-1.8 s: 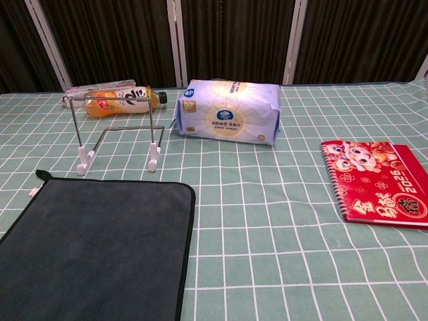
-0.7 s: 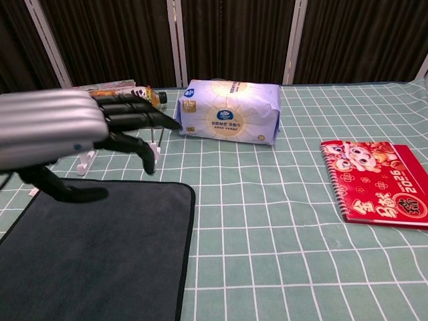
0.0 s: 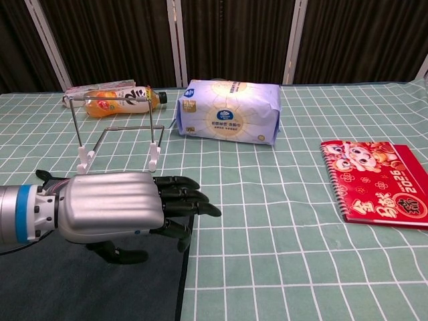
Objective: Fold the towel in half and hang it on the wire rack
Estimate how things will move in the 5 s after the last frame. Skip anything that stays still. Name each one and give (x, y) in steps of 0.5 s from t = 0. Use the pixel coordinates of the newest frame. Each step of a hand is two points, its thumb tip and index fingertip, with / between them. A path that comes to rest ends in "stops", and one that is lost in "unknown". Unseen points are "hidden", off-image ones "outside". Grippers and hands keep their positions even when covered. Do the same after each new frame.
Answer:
blue and dark grey towel: (92, 251) (92, 251) (92, 251) (91, 251) (90, 251) (86, 250) (80, 248) (70, 246) (62, 245) (56, 245) (51, 245)
left robot hand: (146, 256)/(182, 250) (154, 267)/(187, 259) (161, 265)/(191, 258) (163, 265)/(186, 260) (163, 263)/(179, 259) (155, 257)/(167, 254) (123, 251)/(136, 247) (72, 247)/(90, 242) (40, 250)/(61, 242) (19, 253)/(41, 246) (3, 253)/(22, 245)

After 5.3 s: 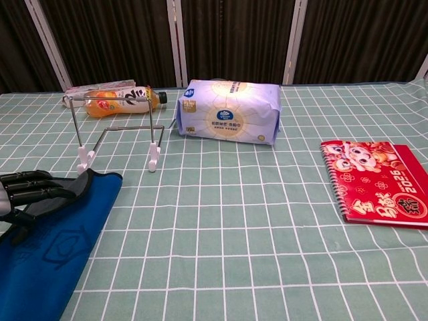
left robot hand: (0, 251)/(15, 243) (0, 252)/(7, 244) (0, 246)/(22, 225) (0, 223)/(18, 178) (0, 252)/(12, 216) (0, 273)/(18, 245) (0, 279)/(25, 251) (0, 280)/(30, 253) (0, 281)/(32, 255) stops

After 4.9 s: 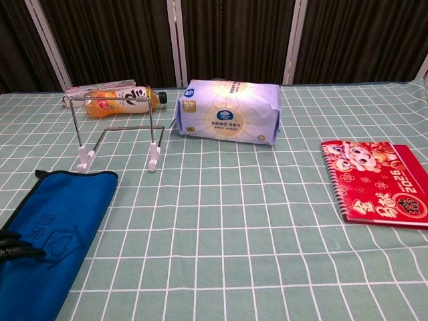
left robot hand: (0, 283)/(35, 256) (0, 282)/(27, 254) (0, 285)/(20, 259) (0, 270)/(18, 238) (0, 211)/(33, 158) (43, 170)/(88, 104) (88, 179)/(114, 148) (92, 187)/(114, 162) (95, 192)/(113, 172) (97, 194)/(111, 176) (102, 192)/(115, 177)

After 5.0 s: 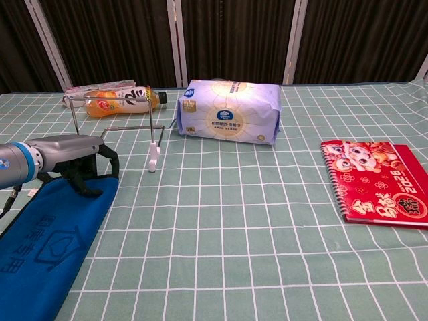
blue and dark grey towel: (47, 246) (47, 246) (47, 246) (51, 227) (64, 184) (79, 115) (96, 90) (105, 96) (109, 101) (110, 103) (109, 115)
left robot hand: (102, 192)/(115, 177) (99, 191)/(106, 177) (98, 191)/(104, 180) (81, 160)/(88, 149) (56, 102)/(62, 89) (64, 40)/(71, 23) (83, 17)/(90, 2) (99, 27)/(110, 15) (116, 34)/(127, 22) (127, 40)/(137, 28) (130, 62)/(140, 50)

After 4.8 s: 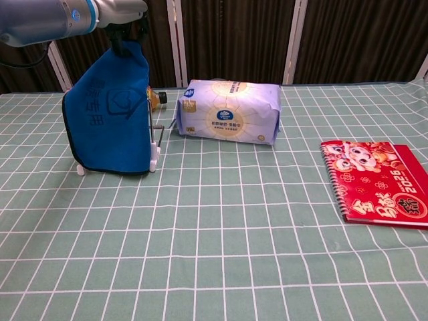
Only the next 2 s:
blue and dark grey towel: (110, 112) (109, 120) (108, 126) stops
left robot hand: (130, 54)/(139, 42) (131, 75)/(141, 62) (124, 87)/(141, 60) (99, 79)/(118, 31) (79, 66)/(86, 17)

